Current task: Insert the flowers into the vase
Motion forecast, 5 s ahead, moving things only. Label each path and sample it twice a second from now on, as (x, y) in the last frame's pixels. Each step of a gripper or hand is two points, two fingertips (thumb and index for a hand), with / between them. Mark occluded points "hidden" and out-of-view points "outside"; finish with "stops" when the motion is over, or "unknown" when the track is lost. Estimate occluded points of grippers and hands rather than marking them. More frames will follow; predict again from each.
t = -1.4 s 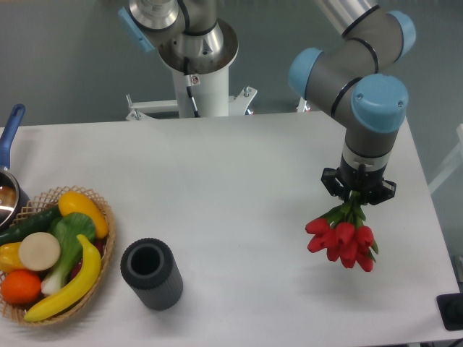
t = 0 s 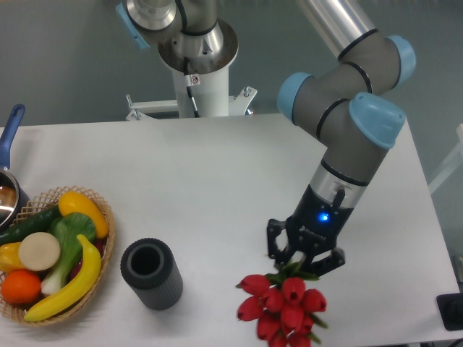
red tulip bouquet: (284, 306) (235, 291) (187, 276) (145, 263) (121, 257) (98, 252) (109, 255) (127, 248) (142, 244) (150, 237) (151, 228)
dark gray ribbed vase: (152, 274) (152, 274) (152, 274) (152, 274) (152, 274) (152, 274) (152, 274) (156, 273) (162, 270) (163, 273) (167, 272)
gripper: (281, 283)/(281, 283) (221, 315)/(221, 315) (196, 299)/(196, 299) (147, 270)/(145, 267) (109, 261)/(106, 257) (111, 259)/(108, 255) (122, 269)/(117, 262) (139, 261)/(133, 252) (158, 263)/(145, 242) (174, 262)/(148, 225) (205, 245)/(174, 210)

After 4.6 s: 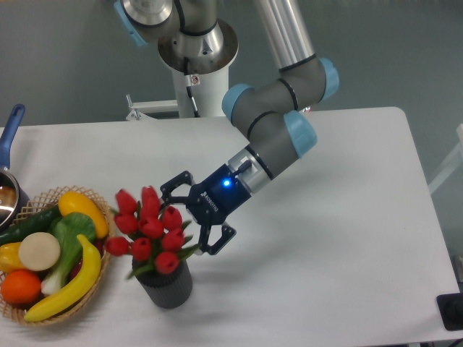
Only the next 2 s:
red tulip bouquet: (151, 235) (150, 226) (138, 202) (135, 172) (133, 155)
dark gray ribbed vase: (163, 274) (169, 271) (162, 247) (159, 221) (157, 206)
human hand: outside (144, 324)/(195, 302) (149, 272)/(189, 254) (105, 315)/(140, 296) (81, 340)/(113, 320)
gripper: (182, 257)/(154, 220) (217, 241)/(184, 206) (250, 233)/(213, 204) (315, 224)/(275, 207) unknown

